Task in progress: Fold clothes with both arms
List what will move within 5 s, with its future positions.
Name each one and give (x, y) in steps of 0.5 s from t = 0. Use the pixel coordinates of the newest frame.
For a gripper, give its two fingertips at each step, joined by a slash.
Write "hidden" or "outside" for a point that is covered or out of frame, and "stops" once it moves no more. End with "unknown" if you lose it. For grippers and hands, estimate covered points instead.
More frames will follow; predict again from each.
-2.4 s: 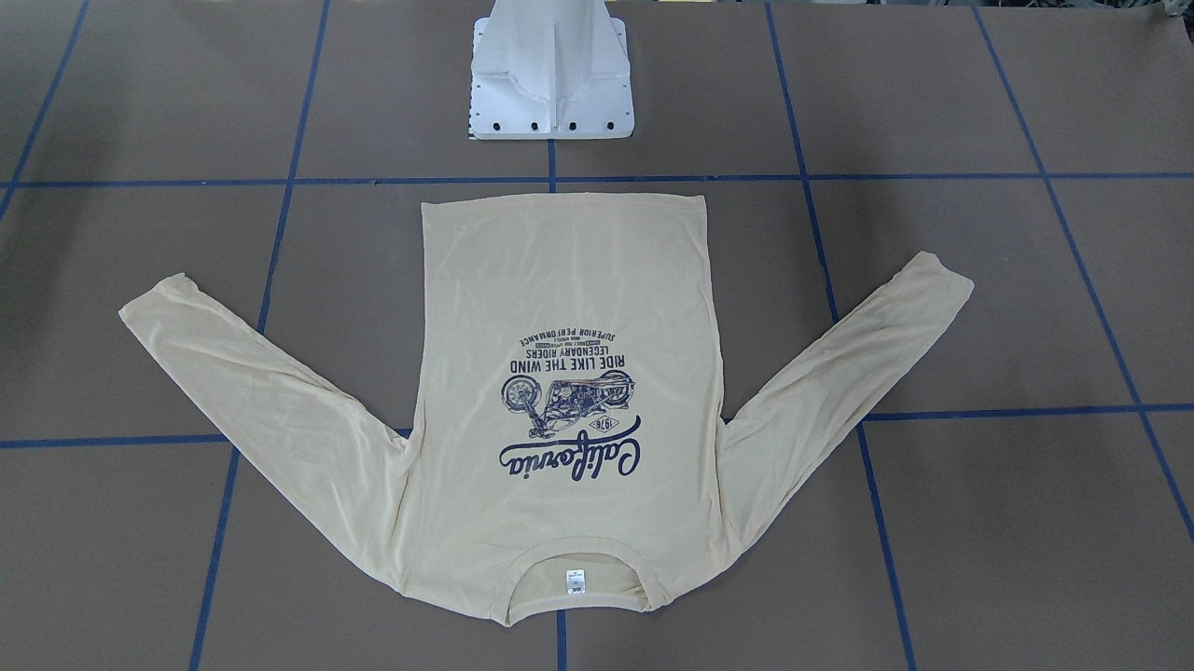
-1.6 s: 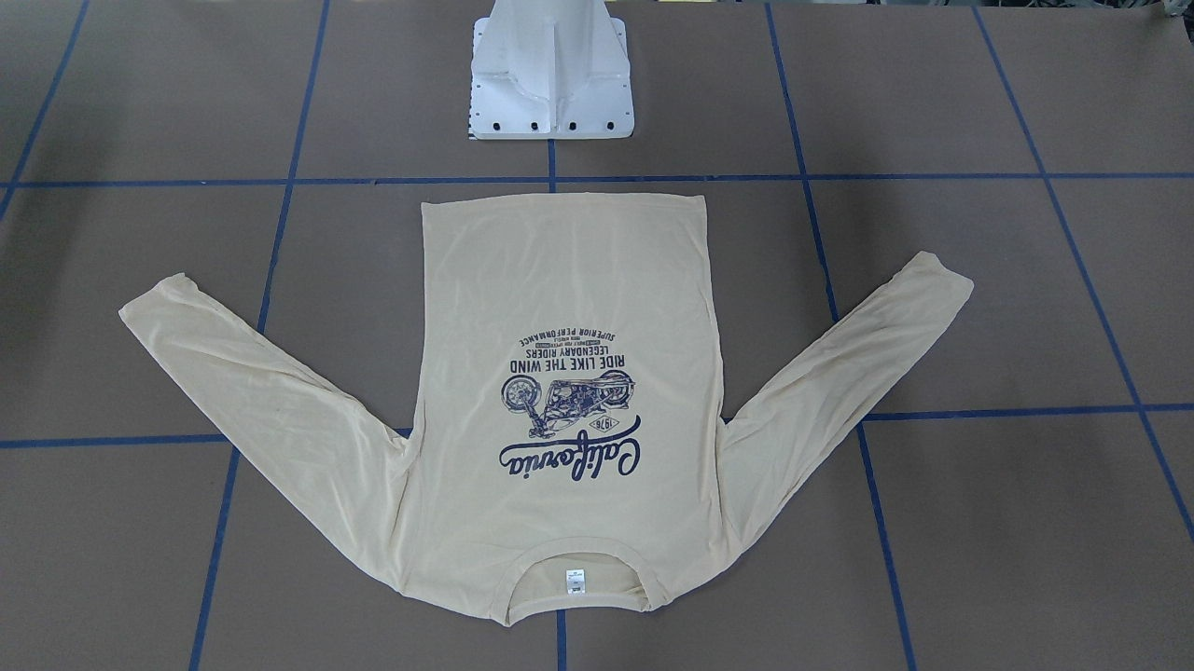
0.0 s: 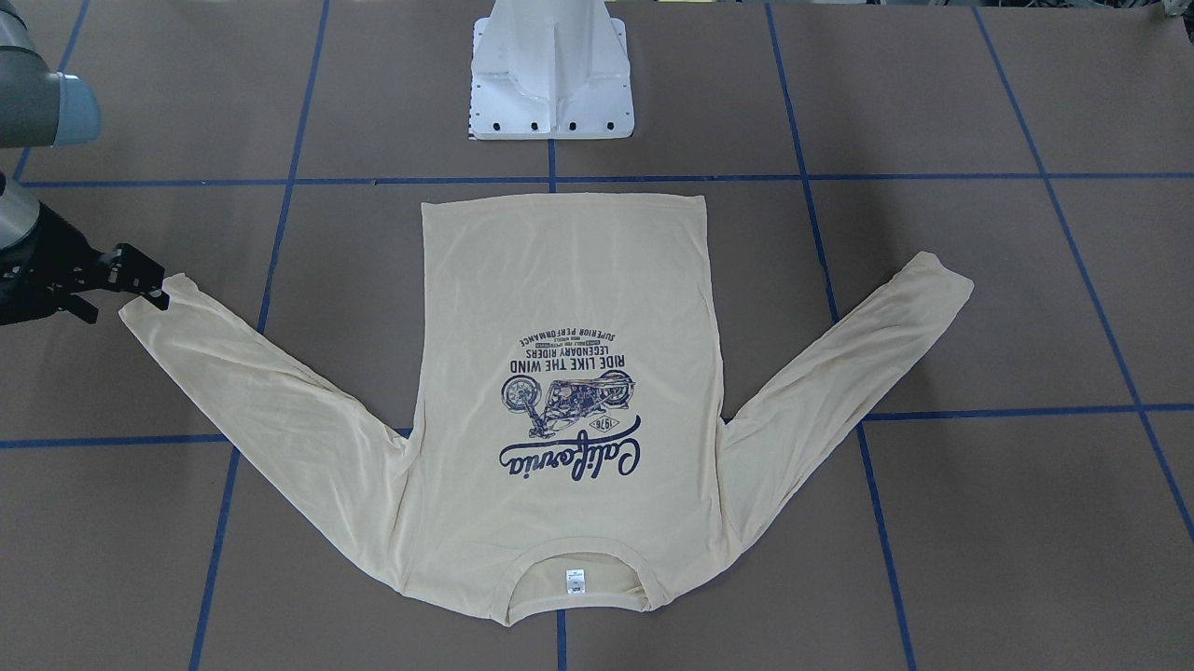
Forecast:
cream long-sleeve printed shirt: (554, 410) (554, 410) (554, 410) (554, 410) (554, 410) (556, 410) (560, 410) (572, 411) (586, 412) (592, 412) (598, 412)
robot's right gripper: (162, 305)/(95, 318) (167, 298)/(102, 305) (165, 299)/(100, 304) (170, 301)/(109, 306) (170, 304)/(138, 308) (173, 309)/(170, 310) (212, 315)/(210, 315) (305, 321)/(303, 321) (415, 318)/(413, 319) (607, 382)/(605, 382) (644, 403)/(642, 403)

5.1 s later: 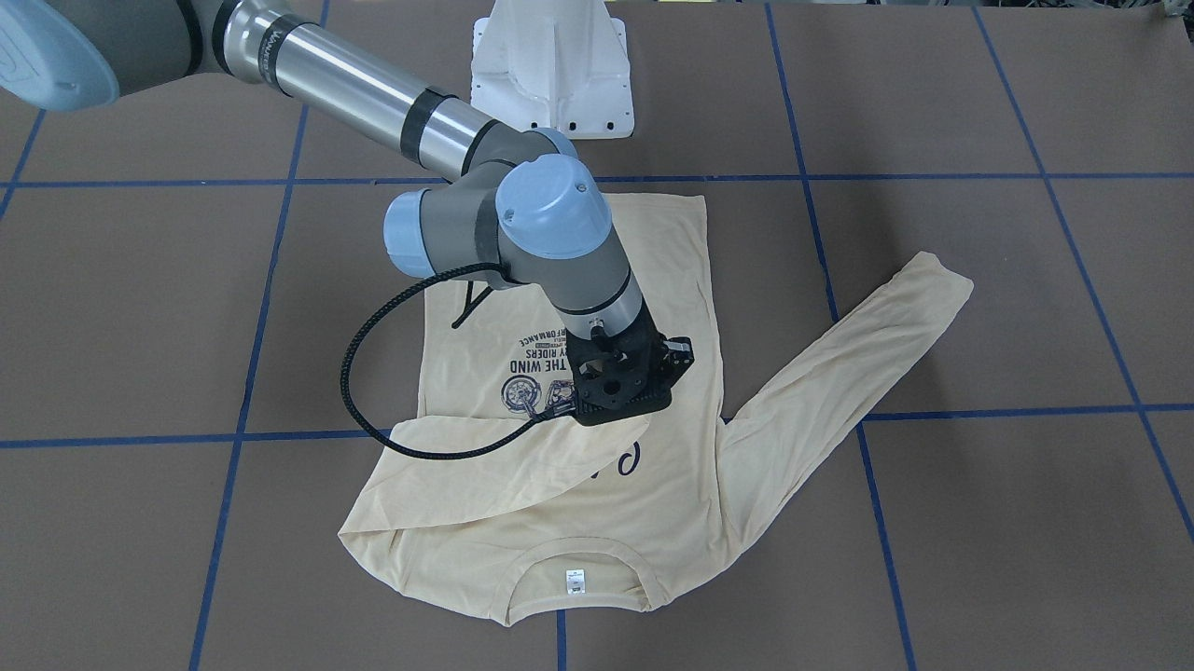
robot's left gripper: outside outside outside outside (1174, 325)/(1118, 330) (1028, 285)/(979, 295) (980, 273)/(931, 285) (979, 274)/(930, 287) (974, 278)/(936, 290) (970, 279)/(935, 289) (961, 282)/(938, 289)
robot's right gripper: (651, 405)/(649, 406) (683, 416)/(671, 418) (717, 410)/(656, 421) (672, 395)/(597, 402) (539, 368)/(463, 373) (378, 334)/(298, 343) (349, 325)/(270, 336) (352, 324)/(274, 334) stops

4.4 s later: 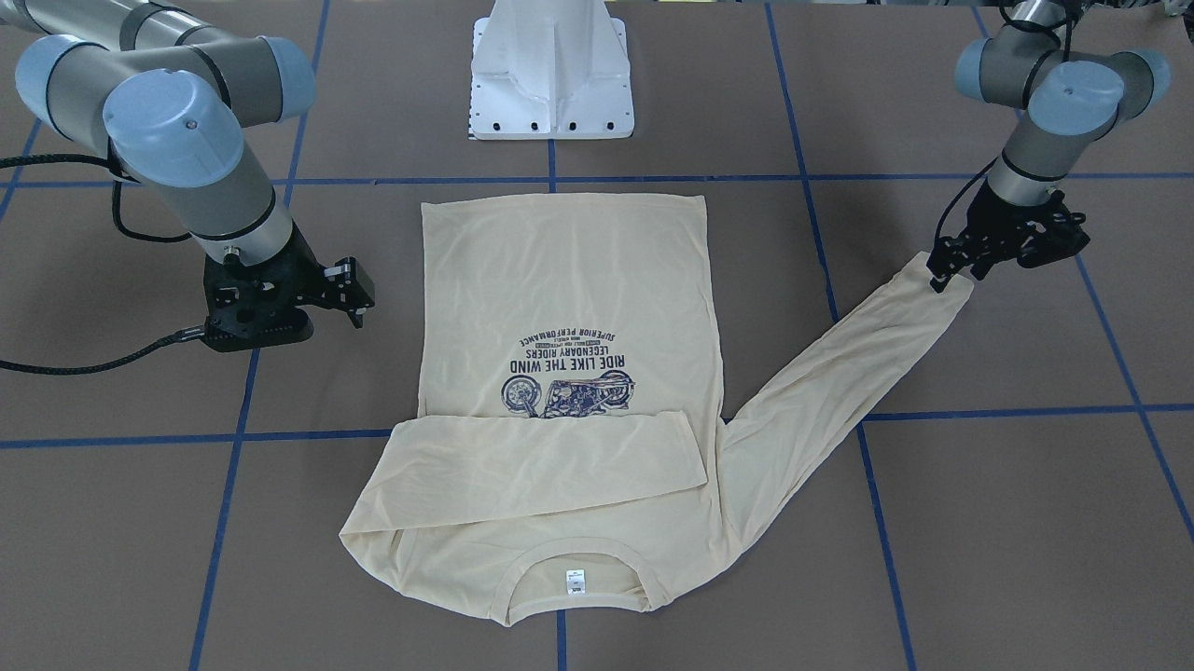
cream long-sleeve printed shirt: (599, 412) (599, 412) (598, 412) (595, 412) (593, 412) (583, 413) (566, 415) stops
robot's left gripper: (972, 279)/(935, 289) (965, 281)/(936, 289) (946, 285)/(945, 285) (918, 263)/(917, 263) (895, 254)/(894, 254) (832, 277)/(831, 277) (689, 244)/(688, 244) (540, 257)/(539, 257) (498, 319)/(497, 320) (463, 341)/(462, 341) (451, 334)/(450, 334)
robot's right gripper: (356, 323)/(279, 333) (357, 322)/(280, 333) (357, 322)/(280, 333) (346, 319)/(268, 329) (304, 304)/(227, 311) (290, 296)/(213, 302) (288, 298)/(211, 303) (290, 300)/(213, 305) stops

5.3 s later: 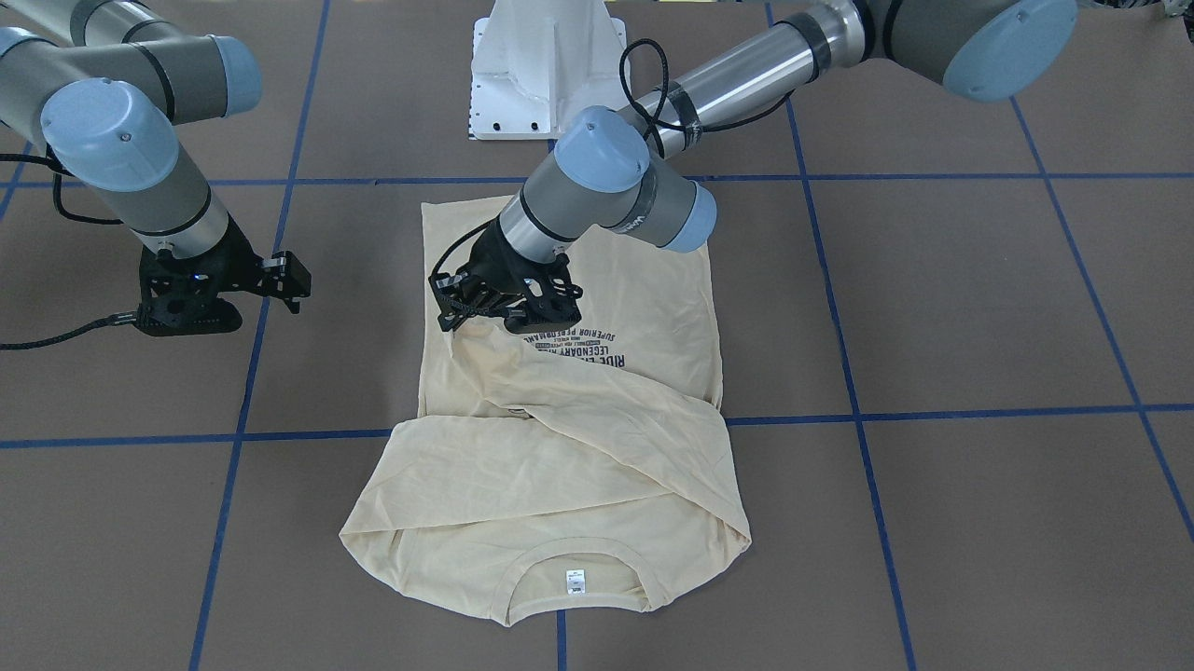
robot's left gripper: (445, 327)/(443, 327) (459, 317)/(411, 315) (524, 305)/(468, 304) (604, 264)/(545, 262) (682, 234)/(622, 228) (694, 234)/(636, 230) (696, 234)/(637, 230) (696, 234)/(637, 230) (699, 236)/(640, 233) (732, 229)/(676, 232) (722, 199)/(670, 209)
robot's right gripper: (294, 308)/(218, 312) (296, 305)/(221, 310) (325, 296)/(253, 301) (399, 265)/(335, 267) (452, 230)/(393, 231) (462, 217)/(404, 217) (456, 216)/(404, 216) (449, 216)/(418, 216) (436, 213)/(435, 213) (440, 207)/(439, 207) (444, 203)/(442, 203)

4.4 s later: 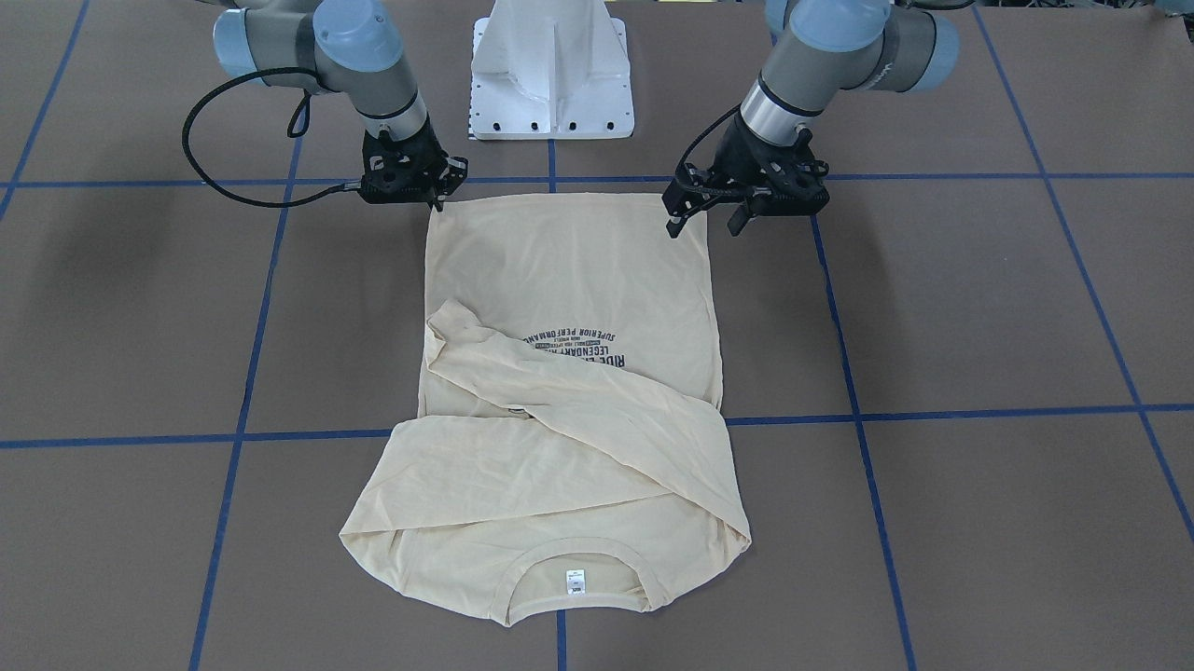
cream long-sleeve printed shirt: (558, 416) (558, 416) (558, 416) (558, 416) (558, 416) (558, 416) (558, 416) (557, 415) (554, 404) (548, 375) (542, 346)
robot's left gripper: (726, 233)/(670, 234) (725, 204)/(673, 213) (711, 186)/(665, 197) (711, 192)/(674, 202) (718, 199)/(683, 209) (717, 202)/(686, 212) (710, 203)/(688, 210) (694, 203)/(693, 203) (695, 188)/(694, 189) (688, 166)/(687, 166) (672, 125)/(671, 125)
robot's right gripper: (439, 209)/(438, 209) (443, 203)/(442, 203) (445, 202)/(444, 202) (444, 204)/(442, 204) (443, 204)/(442, 204) (443, 204)/(442, 204) (442, 205)/(440, 205) (438, 208)/(437, 208) (426, 197)/(425, 197) (408, 162)/(407, 162) (401, 135)/(400, 135)

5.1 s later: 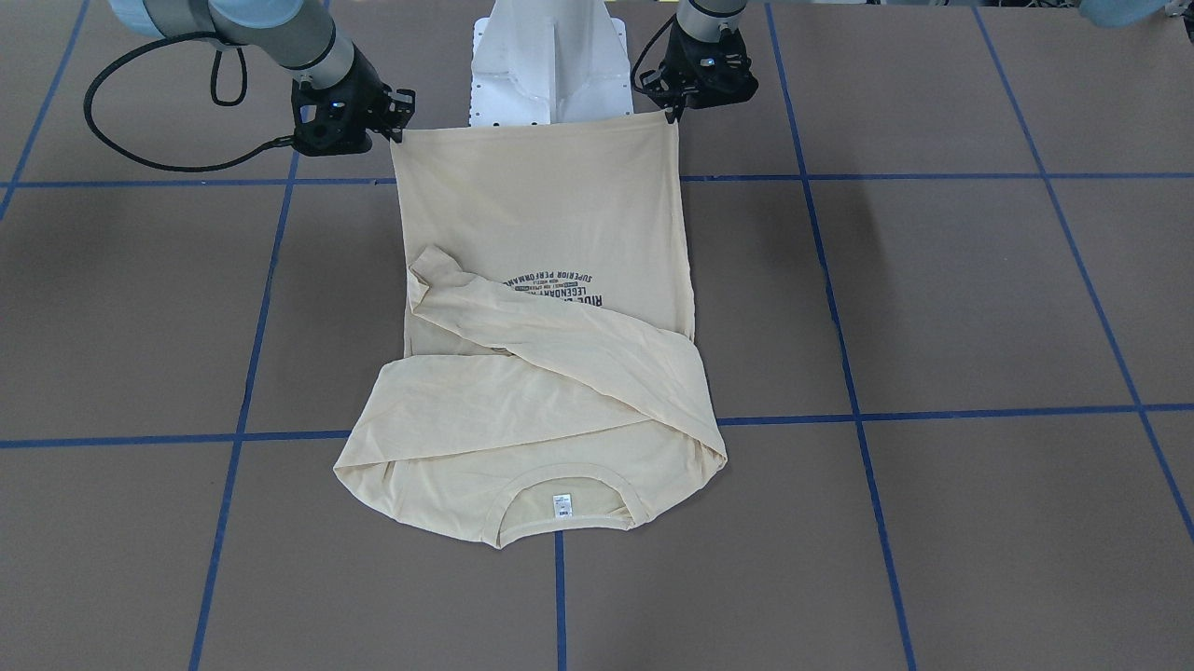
cream long-sleeve printed shirt: (541, 339) (540, 364) (540, 389) (540, 411) stops
robot's left gripper: (671, 122)/(670, 122) (687, 154)/(686, 154) (718, 200)/(717, 200) (745, 319)/(743, 319) (755, 410)/(753, 410) (752, 437)/(750, 438) (718, 432)/(717, 432) (716, 433)/(715, 434) (727, 442)/(725, 442) (730, 449)/(729, 449) (728, 453)/(727, 453)
robot's right gripper: (399, 139)/(397, 139) (372, 186)/(371, 186) (366, 276)/(365, 276) (360, 376)/(359, 376) (365, 421)/(363, 421) (367, 439)/(366, 439) (377, 441)/(375, 441) (380, 442)/(378, 442) (374, 451)/(373, 450) stops

